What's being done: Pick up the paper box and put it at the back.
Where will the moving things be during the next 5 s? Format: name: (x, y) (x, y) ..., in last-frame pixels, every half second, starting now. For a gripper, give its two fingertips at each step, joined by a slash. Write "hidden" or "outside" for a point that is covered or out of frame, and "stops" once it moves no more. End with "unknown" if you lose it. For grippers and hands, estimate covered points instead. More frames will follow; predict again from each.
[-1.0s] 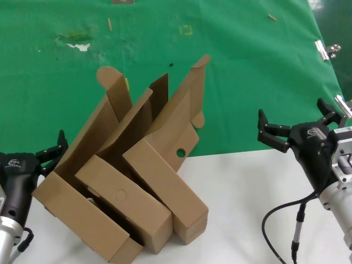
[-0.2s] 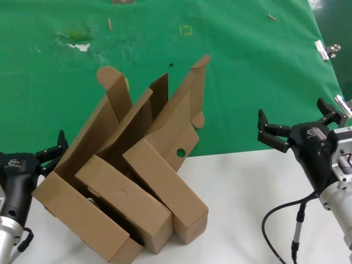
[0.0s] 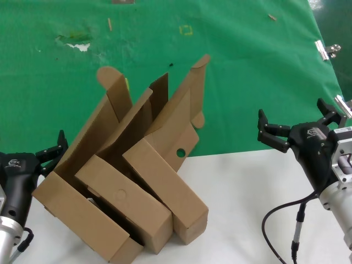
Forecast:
brown cardboard box with open lid: (172, 158) (172, 158) (172, 158) (172, 158) (172, 158) (172, 158) (172, 158) (172, 158) (178, 153) (219, 128) (265, 72)
robot's left gripper: outside/(59, 134) outside/(59, 134) outside/(59, 134) outside/(59, 134) outside/(56, 132) (12, 128)/(46, 128) (22, 126)/(38, 126) (28, 126)/(32, 126) stops
robot's right gripper: (261, 112)/(319, 101) (261, 112)/(319, 101) (261, 112)/(319, 101) (260, 114)/(319, 101) (266, 155)/(306, 108) (263, 243)/(263, 182) (235, 262)/(230, 201) (204, 256)/(200, 211) (198, 242)/(196, 220) (203, 204)/(203, 198) (249, 119)/(250, 116)

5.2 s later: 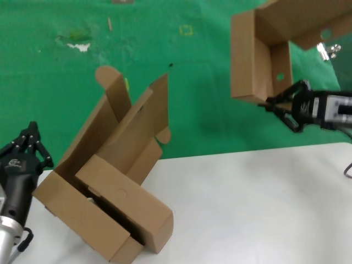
brown cardboard box with open lid: (278, 45) (258, 70) (252, 90) (246, 89) (242, 93) stops
robot's left gripper: (28, 126)/(32, 126) (28, 126)/(32, 126) (28, 126)/(32, 126) (28, 126)/(32, 126) (28, 126)/(32, 126) (28, 126)/(32, 126) (28, 126)/(32, 126) (25, 126)/(35, 126) (17, 127)/(41, 127) (14, 128)/(45, 127) (4, 131)/(52, 130)
robot's right gripper: (261, 108)/(261, 105) (274, 140)/(273, 137) (274, 148)/(273, 146) (261, 146)/(260, 143) (247, 144)/(244, 134) (245, 120)/(244, 88) (305, 54)/outside (274, 68)/(306, 7) (253, 76)/(294, 24) (246, 86)/(295, 47) (252, 99)/(307, 74)

